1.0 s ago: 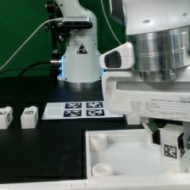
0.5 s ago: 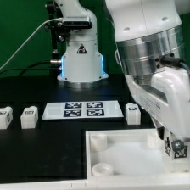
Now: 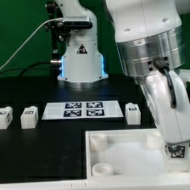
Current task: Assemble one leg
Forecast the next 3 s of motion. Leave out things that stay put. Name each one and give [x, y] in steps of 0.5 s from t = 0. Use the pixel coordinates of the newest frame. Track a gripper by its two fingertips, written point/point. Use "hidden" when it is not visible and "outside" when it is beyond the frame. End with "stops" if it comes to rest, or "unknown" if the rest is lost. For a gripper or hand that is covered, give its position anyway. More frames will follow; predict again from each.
white table leg with tags: [178, 149] [178, 149] [178, 149] [178, 149] [166, 149] [156, 148] [157, 148]
white square tabletop: [134, 157] [134, 157] [134, 157] [134, 157] [127, 153] [122, 151] [123, 152]
gripper: [168, 138]/[173, 148] [164, 134]/outside [155, 140]/outside [163, 142]/outside [157, 140]/[177, 143] [147, 139]/[166, 144] [139, 137]/[176, 147]

